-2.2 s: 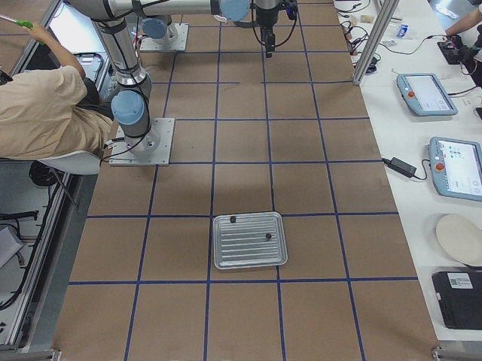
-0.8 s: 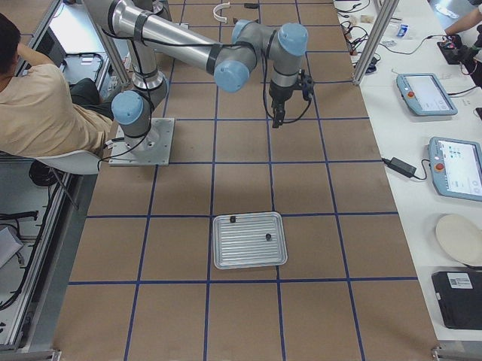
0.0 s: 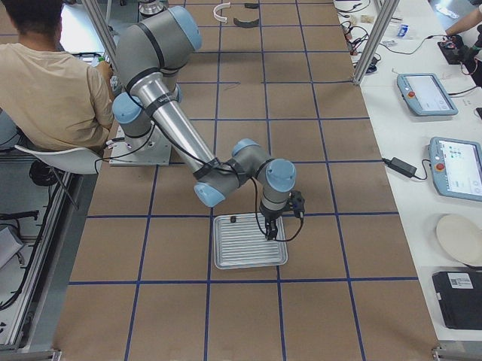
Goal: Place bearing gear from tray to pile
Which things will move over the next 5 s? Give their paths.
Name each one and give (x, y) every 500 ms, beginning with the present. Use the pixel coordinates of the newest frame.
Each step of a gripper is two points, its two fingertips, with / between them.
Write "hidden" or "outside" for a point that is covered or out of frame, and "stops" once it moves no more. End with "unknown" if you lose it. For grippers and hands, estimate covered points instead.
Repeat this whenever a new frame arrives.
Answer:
small black bearing gear: (268, 236) (268, 244) (270, 245) (274, 241) (277, 237) (282, 170) (286, 94) (265, 80) (243, 70) stops
robot's left gripper: outside outside outside outside outside outside outside outside outside outside (249, 6)/(250, 16)
robot's right gripper: (265, 213)/(269, 235) (262, 227)/(263, 248) (267, 227)/(269, 247) (268, 231)/(269, 242) (272, 230)/(273, 236) (298, 175)/(300, 179) (288, 92)/(288, 96) (253, 58)/(253, 61) (243, 56)/(243, 62) (265, 72)/(267, 84) (281, 123)/(281, 138)

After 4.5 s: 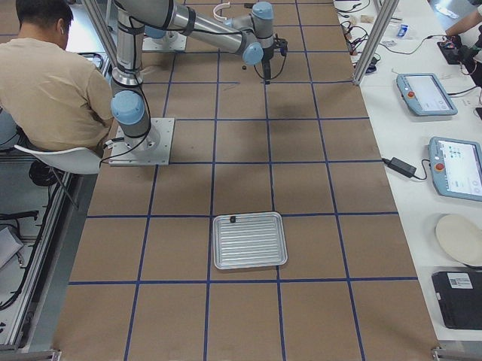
small black bearing gear: (244, 68) (244, 68) (244, 68) (244, 68) (244, 68) (245, 68) (246, 68) (248, 63) (250, 57) (254, 33) hidden
robot's left gripper: outside (248, 8)/(249, 18) (243, 28)/(244, 39) (244, 43)/(245, 54) (243, 52)/(244, 62) (242, 56)/(244, 65) (243, 60)/(244, 67) (244, 62)/(244, 65) (249, 53)/(249, 56) (253, 30)/(253, 33) (252, 7)/(252, 9)
robot's right gripper: (267, 75)/(269, 87) (281, 127)/(281, 143) (264, 173)/(266, 192) (236, 195)/(244, 215) (227, 201)/(243, 217) (225, 211)/(245, 220) (225, 216)/(245, 222) (223, 220)/(241, 225) (224, 220)/(239, 225) (225, 220)/(240, 224) (227, 219)/(242, 222)

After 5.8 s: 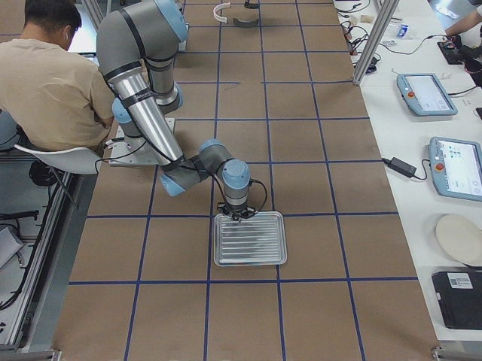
small black bearing gear: (235, 218) (237, 217) (256, 174) (269, 132) (259, 108) (248, 84) (243, 72) stops
robot's left gripper: outside/(245, 1) (245, 3)/(245, 5) (245, 7)/(244, 9) (244, 9)/(244, 11) (245, 6)/(244, 10) outside outside outside/(262, 0) (262, 17)/(262, 27) (253, 42)/(254, 53) (248, 54)/(249, 65)
robot's right gripper: (232, 218)/(240, 220) (235, 218)/(241, 220) (252, 185)/(257, 188) (269, 127)/(273, 130) (254, 86)/(255, 89) (244, 66)/(244, 69) (257, 59)/(259, 72) (271, 56)/(275, 71) (267, 53)/(268, 69) (265, 50)/(265, 65) (265, 49)/(265, 65)

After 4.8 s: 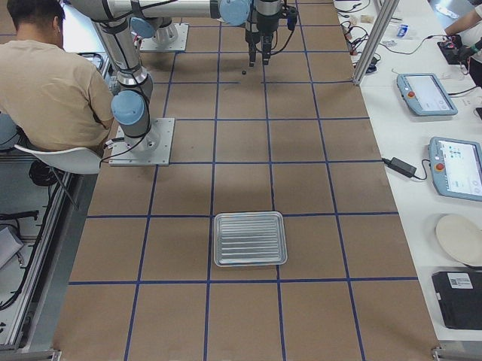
robot's left gripper: (250, 51)/(250, 62) (247, 57)/(247, 68) (246, 62)/(246, 71) (243, 64)/(243, 72) (243, 67)/(243, 70) (253, 57)/(253, 59) (265, 22)/(265, 24) outside outside (245, 2)/(245, 4) (242, 6)/(242, 8)

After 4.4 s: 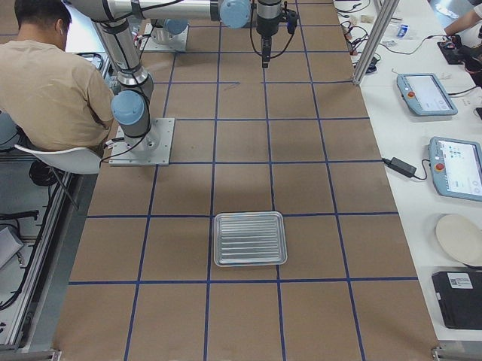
robot's left gripper: (245, 0)/(245, 2) (243, 6)/(242, 7) (242, 6)/(242, 8) (243, 6)/(243, 8) (243, 4)/(243, 7) outside/(244, 3) outside outside outside outside outside

